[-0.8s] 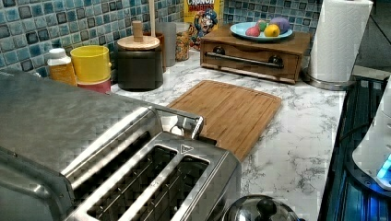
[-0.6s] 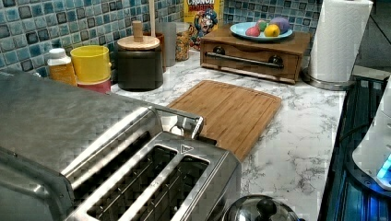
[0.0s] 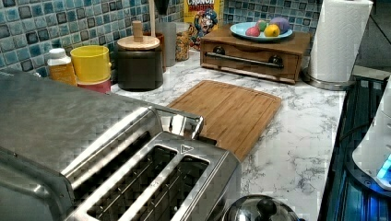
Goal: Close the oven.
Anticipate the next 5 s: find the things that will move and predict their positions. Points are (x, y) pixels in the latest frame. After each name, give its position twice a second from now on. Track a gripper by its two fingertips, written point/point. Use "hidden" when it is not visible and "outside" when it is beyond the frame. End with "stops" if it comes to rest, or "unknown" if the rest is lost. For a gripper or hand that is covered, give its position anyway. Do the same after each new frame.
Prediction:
black robot gripper: (161, 15)/(164, 13) (152, 41)/(155, 38) (150, 62)/(153, 58) (148, 83)/(152, 78) (145, 104)/(150, 98) (157, 110)/(162, 104) (169, 117)/(173, 110) (164, 120)/(168, 113) (162, 119)/(166, 113) (159, 108)/(163, 102) (156, 90)/(160, 85)

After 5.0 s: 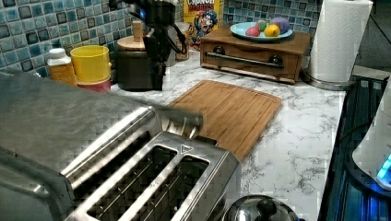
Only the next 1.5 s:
black robot gripper: (156, 90)/(160, 85) (129, 88)/(135, 83) (113, 89)/(119, 84) (106, 80)/(111, 76)

